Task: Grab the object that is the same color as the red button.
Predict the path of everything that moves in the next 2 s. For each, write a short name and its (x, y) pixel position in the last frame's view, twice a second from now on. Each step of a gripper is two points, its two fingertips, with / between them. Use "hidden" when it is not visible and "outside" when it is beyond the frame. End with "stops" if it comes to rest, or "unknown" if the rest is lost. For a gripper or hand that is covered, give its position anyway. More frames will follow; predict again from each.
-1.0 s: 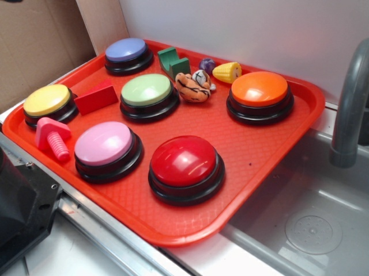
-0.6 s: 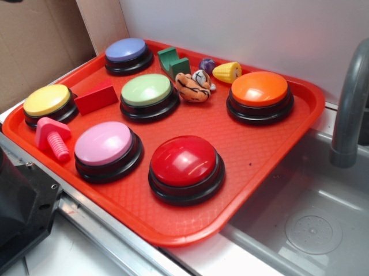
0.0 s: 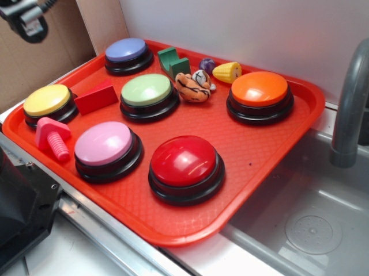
robot's right gripper: (24, 22)/(44, 38) (61, 53)/(78, 73) (80, 70)/(94, 92) (94, 87)/(104, 109) (98, 98)/(105, 113)

